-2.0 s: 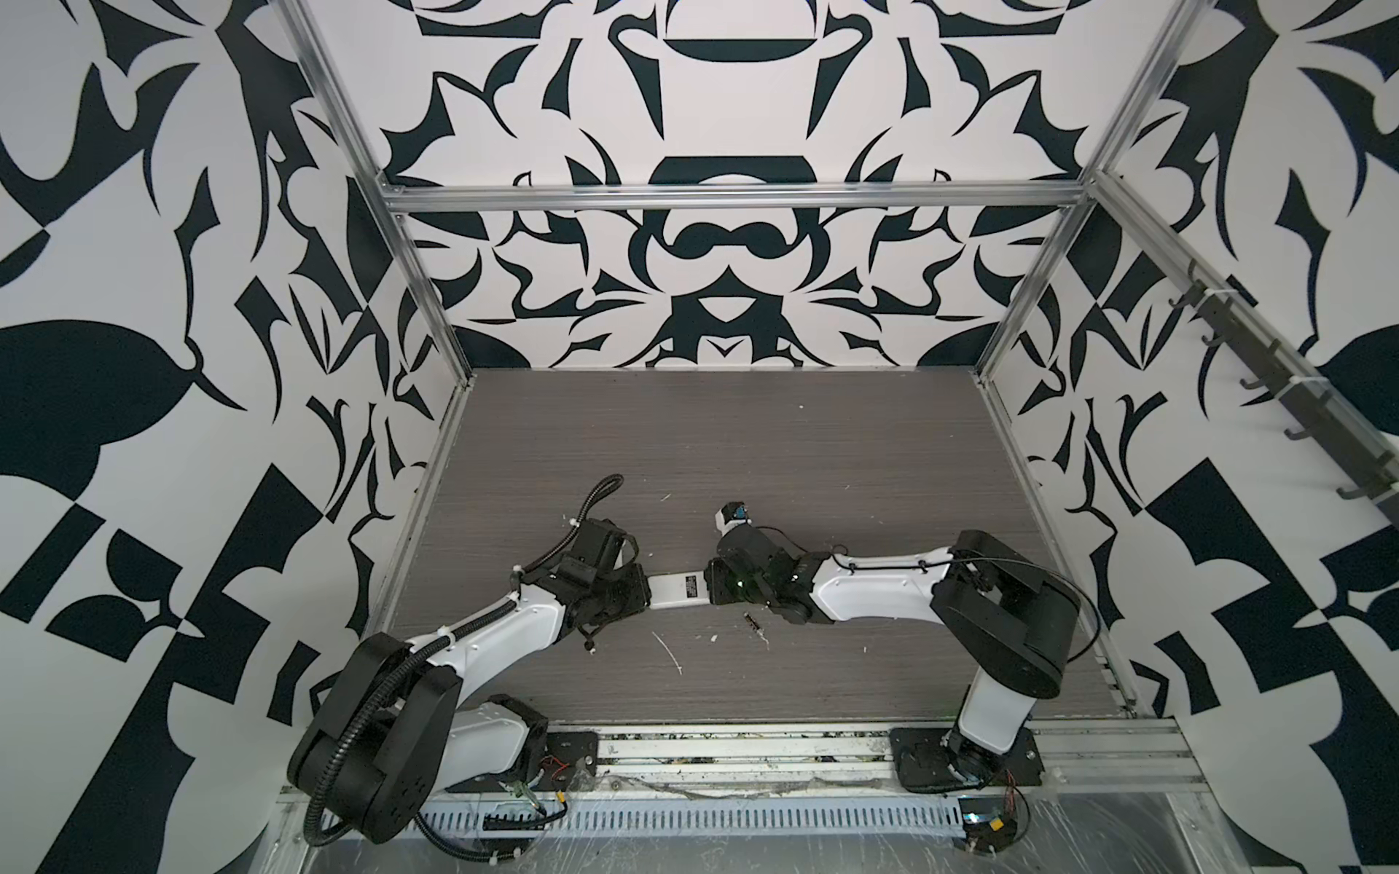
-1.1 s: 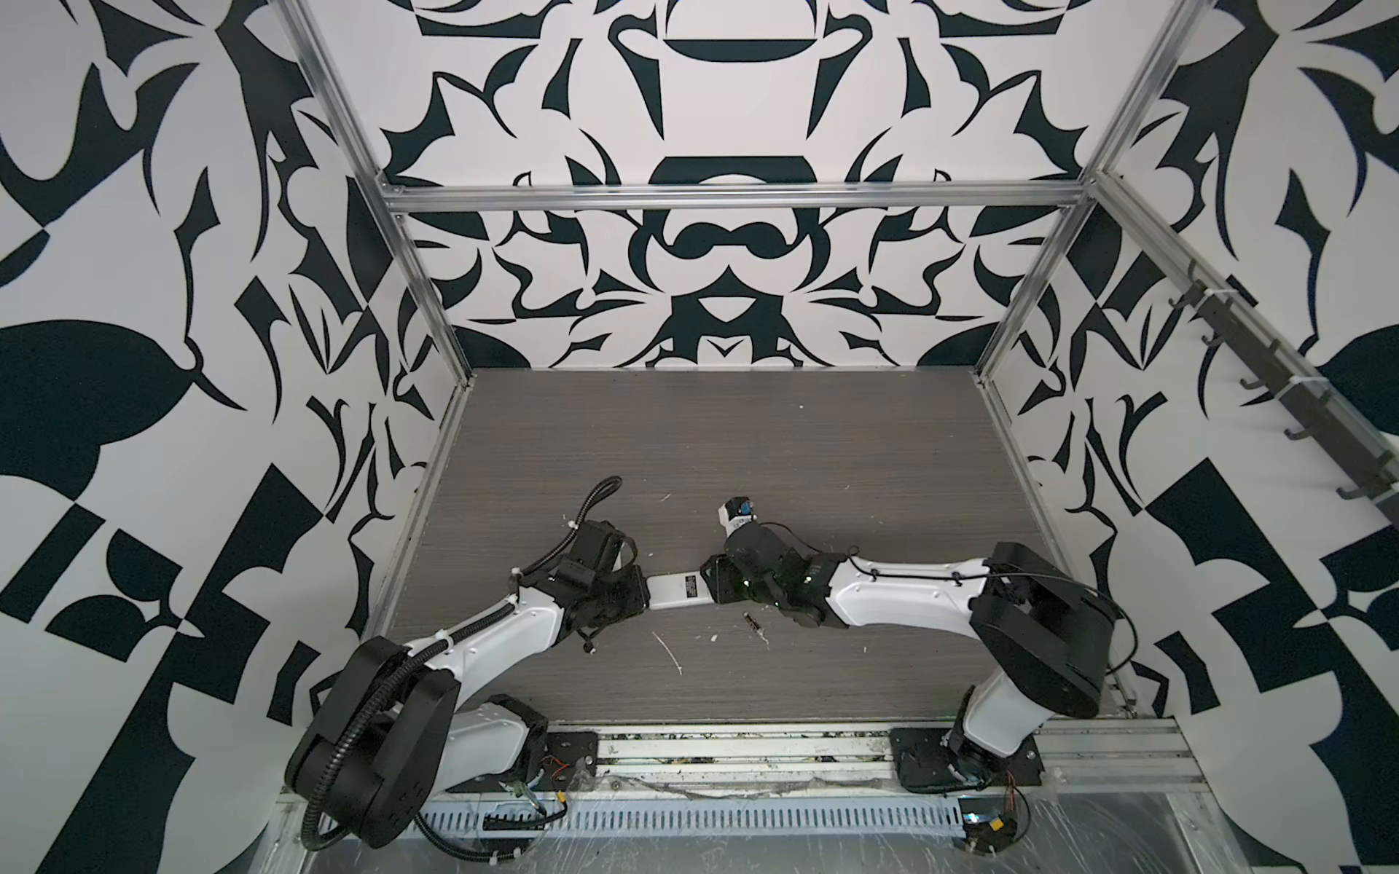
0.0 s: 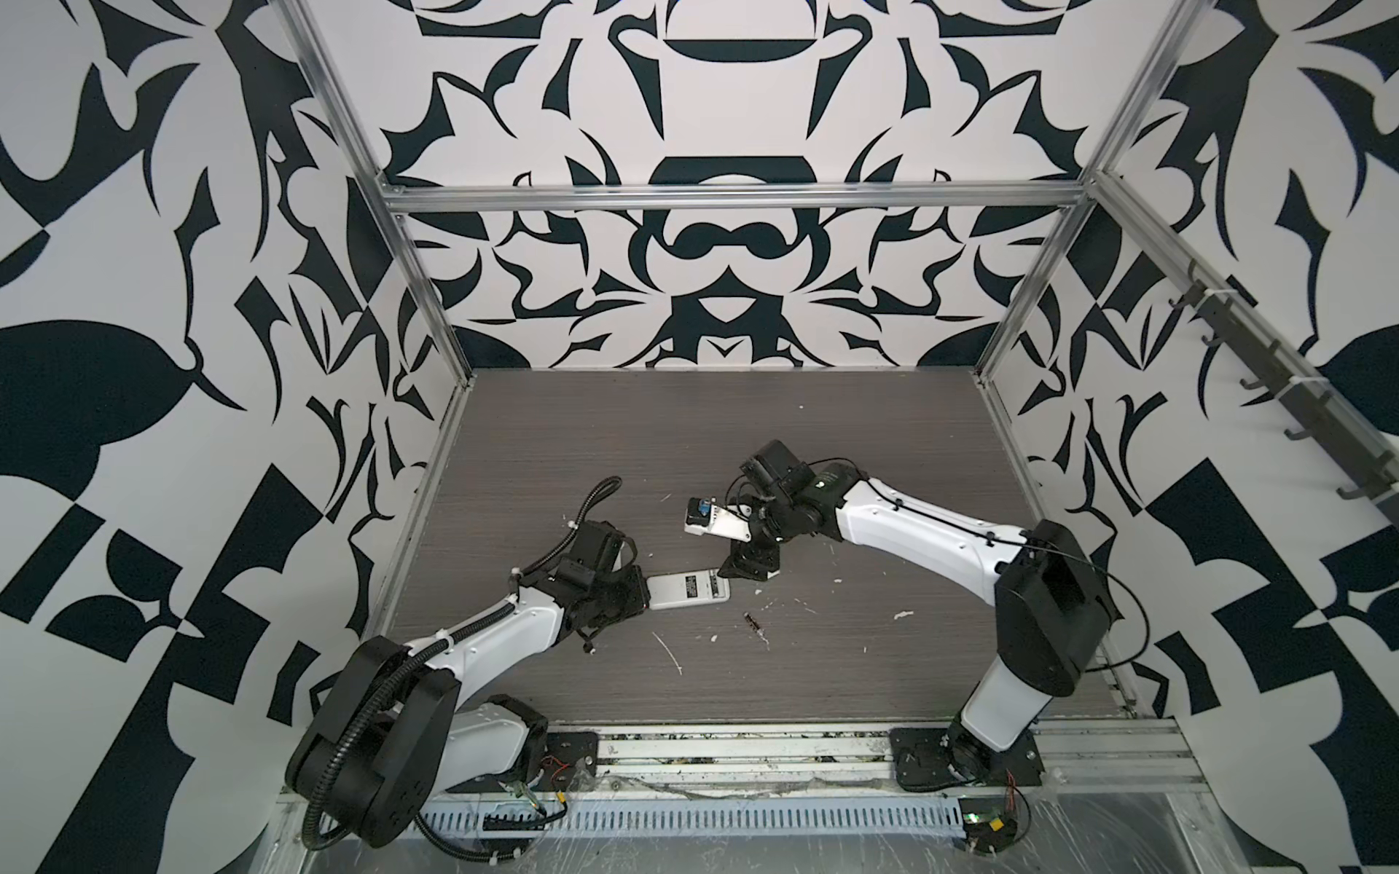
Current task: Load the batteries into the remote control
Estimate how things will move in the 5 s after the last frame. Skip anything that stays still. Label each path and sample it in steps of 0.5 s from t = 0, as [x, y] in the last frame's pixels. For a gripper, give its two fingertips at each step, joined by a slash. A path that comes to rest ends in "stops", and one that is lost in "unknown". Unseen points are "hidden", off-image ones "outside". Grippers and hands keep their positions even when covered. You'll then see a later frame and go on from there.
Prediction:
robot's right gripper: [720, 575]/[722, 534] [718, 577]/[718, 549] [710, 577]/[710, 555] [712, 577]/[711, 563] stops

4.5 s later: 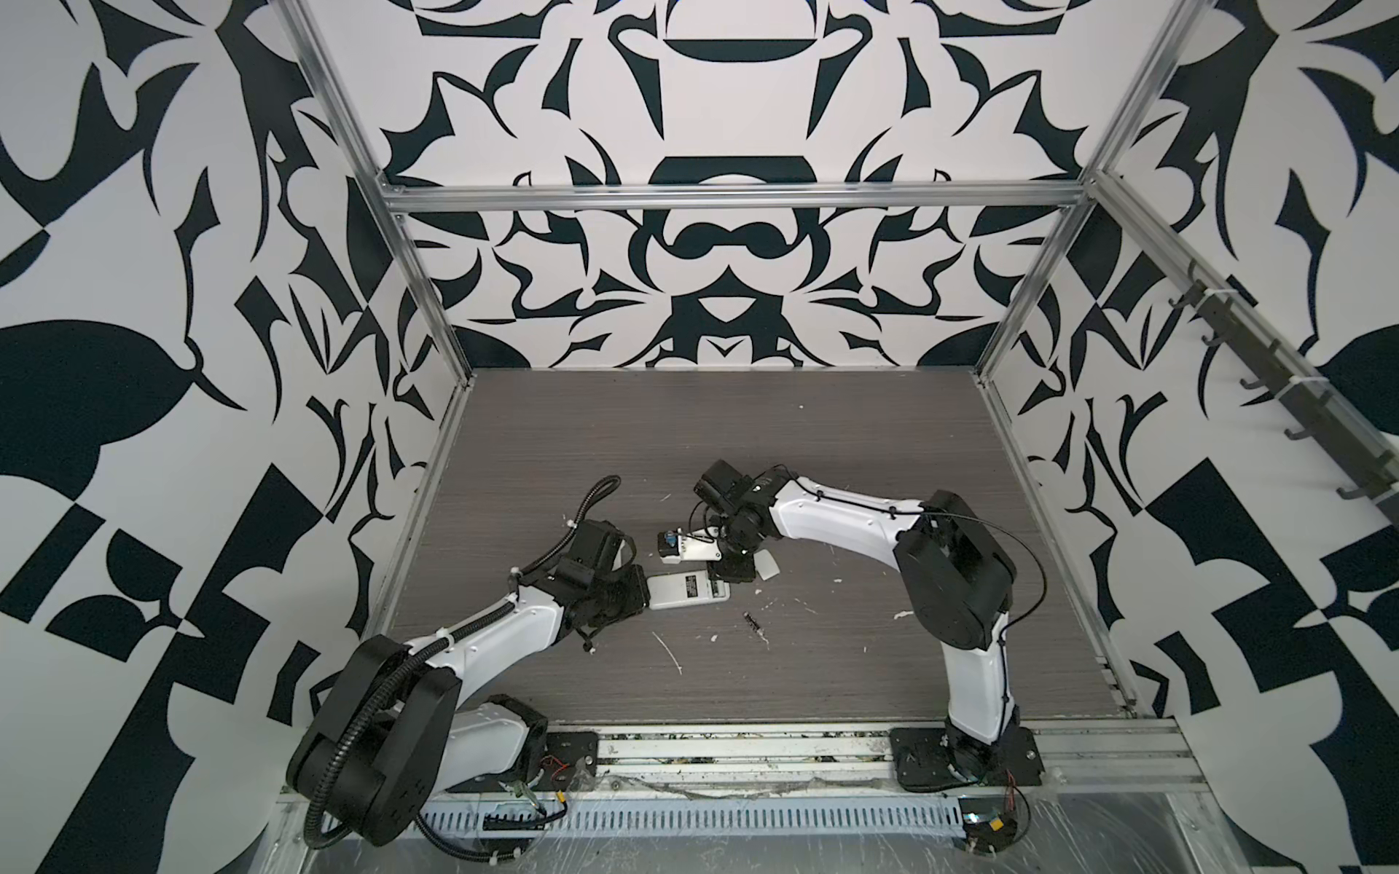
robot's left gripper: [646, 597]/[649, 596] [646, 597]/[649, 596] [646, 597]/[649, 595] [646, 597]/[649, 595] [646, 596]/[649, 595] [646, 597]/[649, 595] [645, 595]/[651, 593] [644, 589]/[653, 585] [637, 589]/[649, 585] [636, 591]/[650, 585] [636, 569]/[649, 564]
robot's right gripper: [712, 578]/[712, 568] [712, 576]/[712, 570] [712, 577]/[712, 571] [712, 577]/[712, 572] [715, 584]/[715, 580] [713, 582]/[714, 565] [739, 584]/[754, 554] [768, 624]/[790, 600] [754, 645]/[773, 623] stops

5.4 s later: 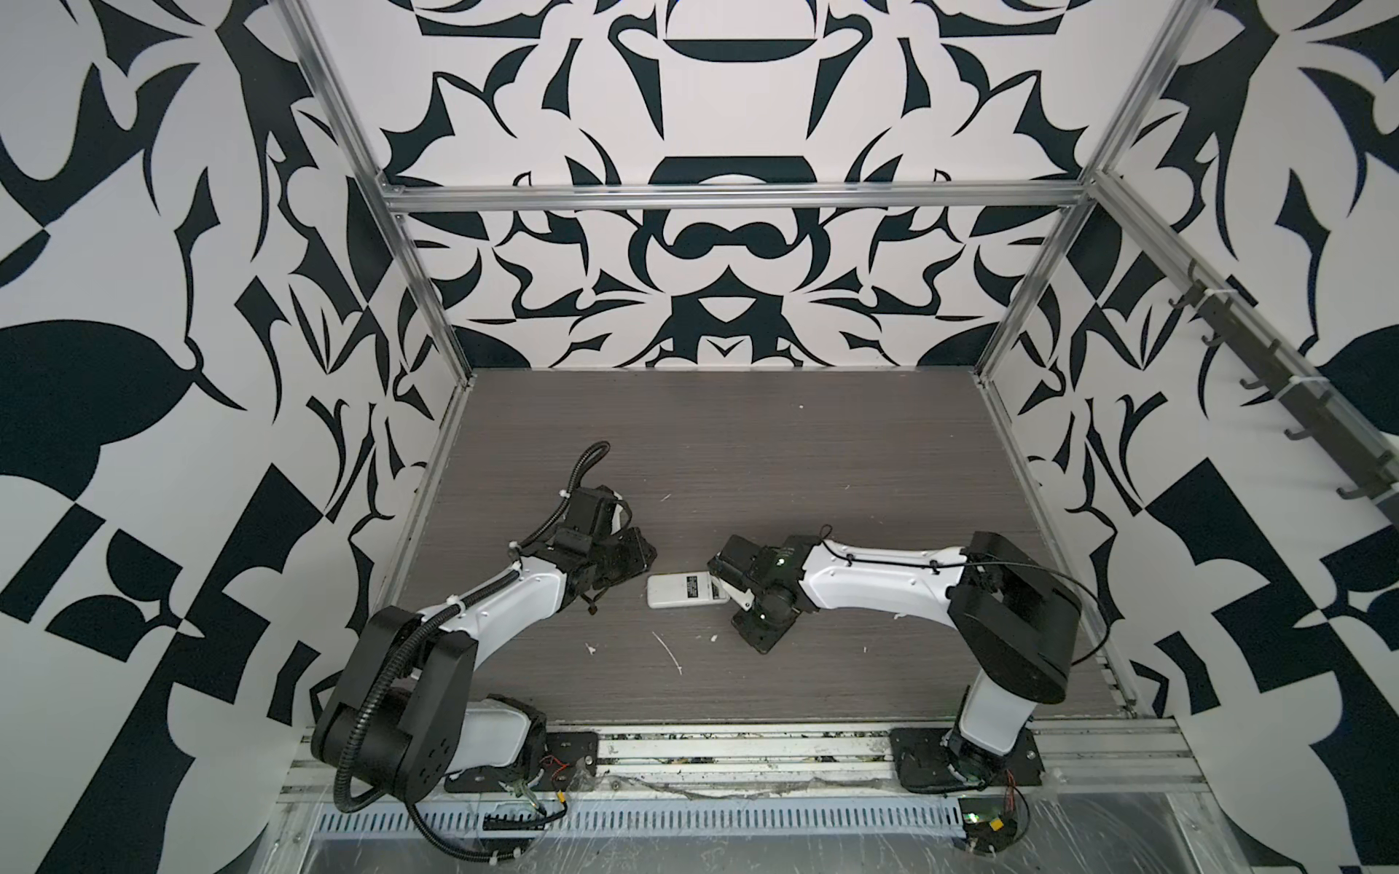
robot's right gripper: [757, 633]/[761, 629] [755, 622]/[758, 618] [731, 585]/[735, 583] [735, 583]/[739, 581] [716, 584]/[721, 583] [716, 586]/[721, 585] [732, 584]/[737, 584] [723, 583]/[727, 583] [717, 591]/[721, 591] stops

